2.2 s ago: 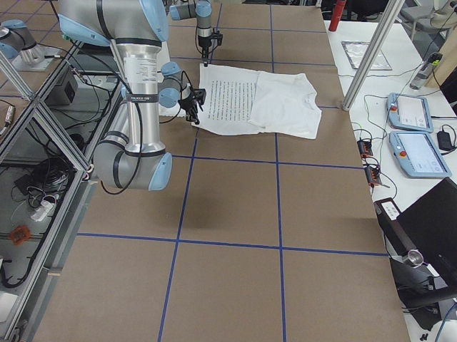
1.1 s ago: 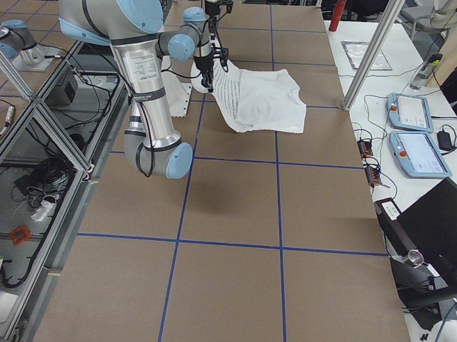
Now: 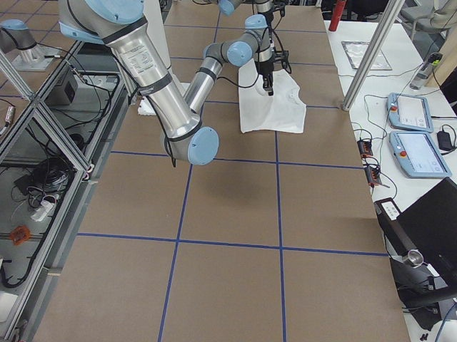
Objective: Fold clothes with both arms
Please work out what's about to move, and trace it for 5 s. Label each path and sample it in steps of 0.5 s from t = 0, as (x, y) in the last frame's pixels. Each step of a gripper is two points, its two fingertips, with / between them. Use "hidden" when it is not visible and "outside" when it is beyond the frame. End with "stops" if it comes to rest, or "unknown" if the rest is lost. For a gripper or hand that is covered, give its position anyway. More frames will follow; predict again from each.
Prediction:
robot's left gripper: (270, 43)/(270, 43) (282, 58)/(282, 58) (284, 61)/(284, 64) (275, 61)/(273, 70) (269, 68)/(268, 77) (278, 68)/(280, 77) (293, 64)/(296, 73) (300, 61)/(302, 70) (298, 58)/(299, 67) stops
robot's right gripper: (270, 95)/(270, 95) (287, 109)/(287, 109) (291, 114)/(291, 116) (290, 107)/(289, 118) (290, 107)/(289, 119) (289, 106)/(289, 118) (289, 106)/(288, 118) (281, 102)/(280, 113) (272, 102)/(271, 113) (276, 110)/(276, 118) (283, 116)/(283, 124)

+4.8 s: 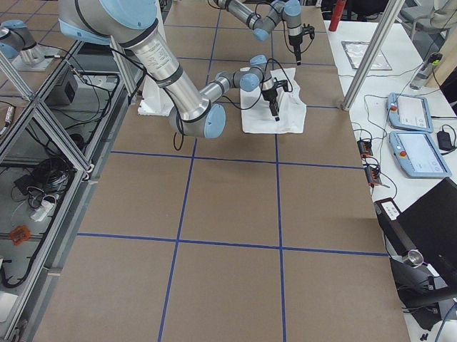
white printed T-shirt: (273, 102) (274, 103) (274, 103) (274, 103) (274, 103) (274, 103) (274, 103) (274, 103) (274, 103) (274, 103) (272, 90)
robot's left gripper: (297, 57)/(299, 66) (297, 57)/(298, 66) (295, 55)/(295, 63) (287, 56)/(287, 63) (268, 60)/(266, 67) (254, 67)/(253, 74) (250, 72)/(250, 77) (247, 72)/(247, 77) (246, 72)/(245, 76) (245, 72)/(245, 73) (257, 59)/(257, 59)
robot's right gripper: (278, 113)/(278, 121) (290, 118)/(291, 126) (306, 111)/(307, 119) (307, 103)/(308, 113) (300, 101)/(300, 112) stops

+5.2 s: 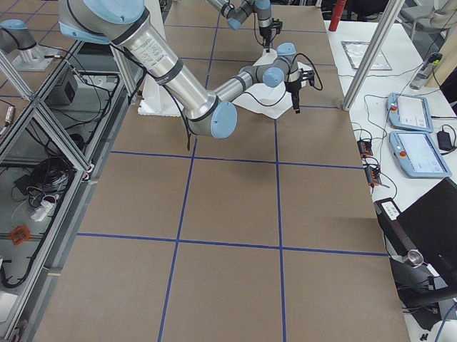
white printed T-shirt: (271, 85) (285, 76) (287, 75) (288, 75) (288, 75) (288, 75) (288, 75) (288, 75) (288, 75) (287, 78) (285, 81)
robot's left gripper: (266, 53)/(266, 54) (299, 47)/(299, 47) (305, 40)/(304, 45) (299, 34)/(297, 43) stops
robot's right gripper: (297, 102)/(298, 113) (296, 100)/(297, 111) (289, 94)/(287, 106) (272, 90)/(266, 101) (266, 91)/(259, 100) (262, 95)/(257, 101) (261, 95)/(256, 101) (260, 96)/(257, 101) (259, 97)/(257, 99) (260, 96)/(260, 96) (262, 103)/(262, 103)

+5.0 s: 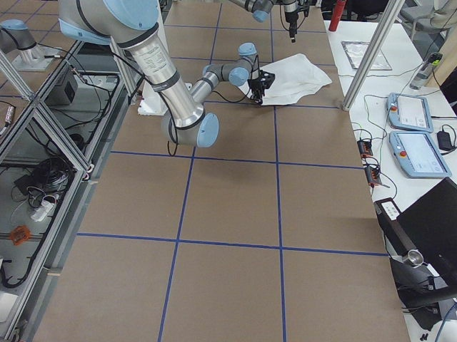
white printed T-shirt: (285, 81) (270, 93) (262, 98) (259, 99) (256, 101) stops
robot's right gripper: (261, 103)/(261, 103) (234, 106)/(234, 106) (217, 106)/(217, 106) (218, 102)/(215, 108) (242, 96)/(239, 105) (251, 94)/(249, 101) (247, 102)/(247, 104) (245, 105)/(245, 106) (245, 110)/(245, 110) (245, 115)/(245, 117) (245, 104)/(246, 114)

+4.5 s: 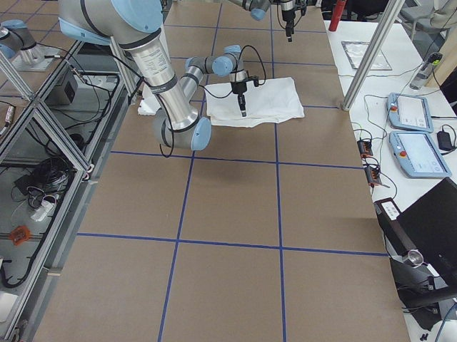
robot's left gripper: (292, 36)/(290, 43) (290, 36)/(288, 43) (266, 46)/(264, 51) (235, 65)/(235, 71) (215, 78)/(216, 84) (210, 82)/(211, 88) (210, 84)/(211, 88) (210, 85)/(212, 90) stops
robot's right gripper: (245, 116)/(245, 117) (245, 105)/(246, 114) (242, 104)/(242, 116) (243, 104)/(243, 117) (243, 104)/(243, 117) (243, 104)/(243, 117) (243, 104)/(243, 117) (243, 105)/(243, 117) (243, 105)/(243, 117) (242, 106)/(242, 119) (234, 108)/(227, 120)

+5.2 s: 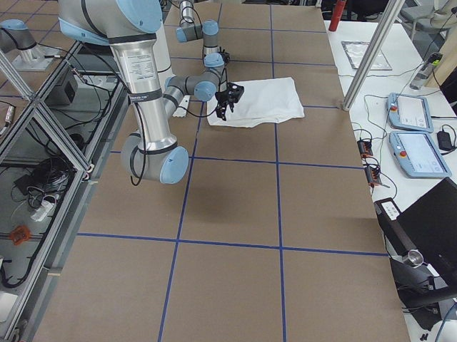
white printed T-shirt: (255, 103) (255, 103) (255, 103) (255, 103) (256, 102) (250, 101) (243, 99) (238, 99) (243, 100) (248, 101) (257, 103)
robot's left gripper: (212, 88)/(212, 88) (212, 88)/(212, 88) (212, 87)/(212, 88) (212, 87)/(212, 87) (212, 87)/(212, 87) (211, 82)/(211, 82) (203, 64)/(203, 64) (214, 57)/(214, 57) (242, 61)/(242, 61) (259, 75)/(259, 75) (268, 79)/(268, 79)
robot's right gripper: (229, 108)/(220, 120) (221, 111)/(211, 120) (221, 114)/(210, 123) (221, 115)/(212, 123) (218, 117)/(217, 119) (218, 113)/(217, 114) (204, 93)/(203, 95) (210, 85)/(208, 87) (240, 91)/(239, 92) (257, 101)/(256, 102) (266, 102)/(265, 103)

